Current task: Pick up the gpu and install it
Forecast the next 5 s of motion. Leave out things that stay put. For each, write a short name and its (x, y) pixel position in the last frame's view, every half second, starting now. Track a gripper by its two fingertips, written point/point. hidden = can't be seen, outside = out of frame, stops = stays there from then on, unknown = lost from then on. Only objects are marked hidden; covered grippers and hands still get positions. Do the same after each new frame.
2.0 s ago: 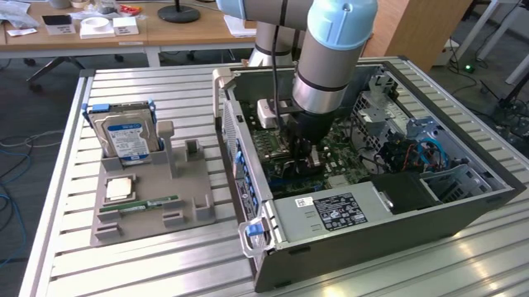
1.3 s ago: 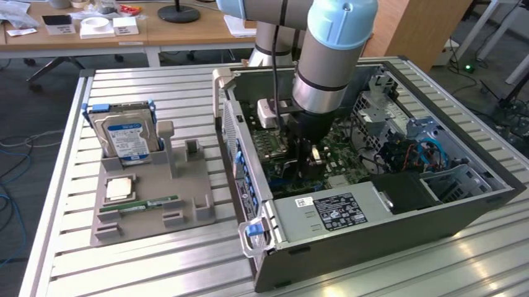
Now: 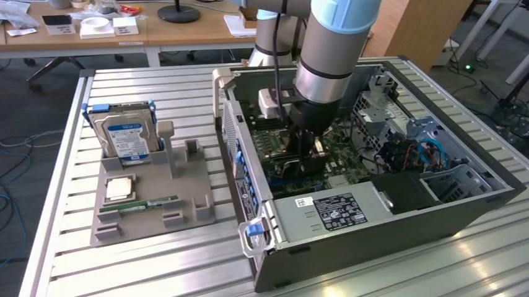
gripper: (291, 151)/(299, 172) (292, 146)/(301, 167) (294, 140)/(303, 161) (295, 134)/(304, 156) (297, 130)/(306, 151) (298, 126)/(307, 148) stops

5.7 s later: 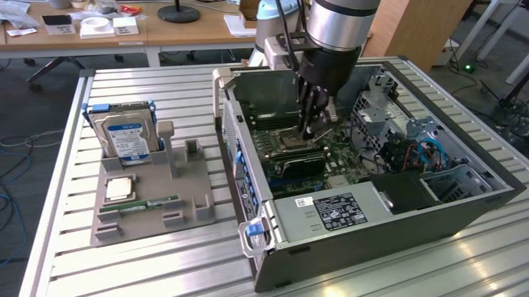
gripper: (301, 130)/(305, 139) (302, 134)/(303, 135) (303, 134)/(303, 135) (303, 134)/(303, 135) (302, 137)/(302, 137) (301, 140)/(301, 140) (300, 143)/(300, 143) (299, 146)/(299, 147) stops

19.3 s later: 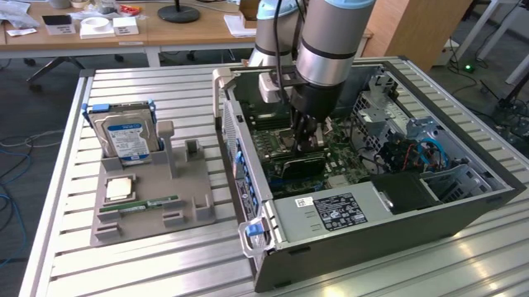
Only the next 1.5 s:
gripper: (296, 153)/(296, 153) (297, 150)/(297, 150) (298, 145)/(299, 145) (300, 139)/(300, 139)

